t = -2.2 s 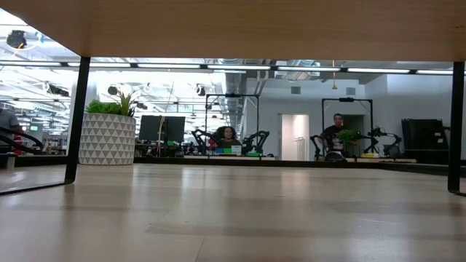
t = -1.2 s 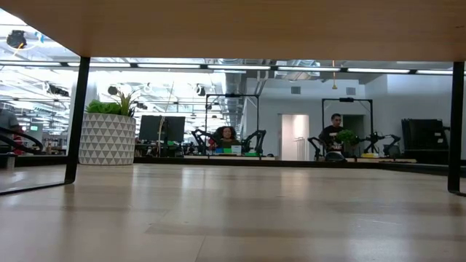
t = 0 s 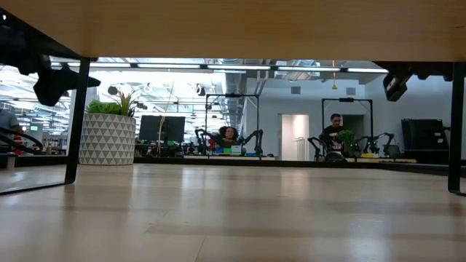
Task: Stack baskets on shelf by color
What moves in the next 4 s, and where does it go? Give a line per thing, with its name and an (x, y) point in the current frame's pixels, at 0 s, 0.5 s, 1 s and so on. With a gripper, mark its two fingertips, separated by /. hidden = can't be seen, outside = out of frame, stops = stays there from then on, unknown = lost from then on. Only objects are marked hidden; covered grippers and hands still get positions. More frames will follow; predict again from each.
right gripper: (368, 60)/(368, 57) (364, 68)/(365, 65) (361, 77)/(362, 74) (360, 84)/(360, 82) stops

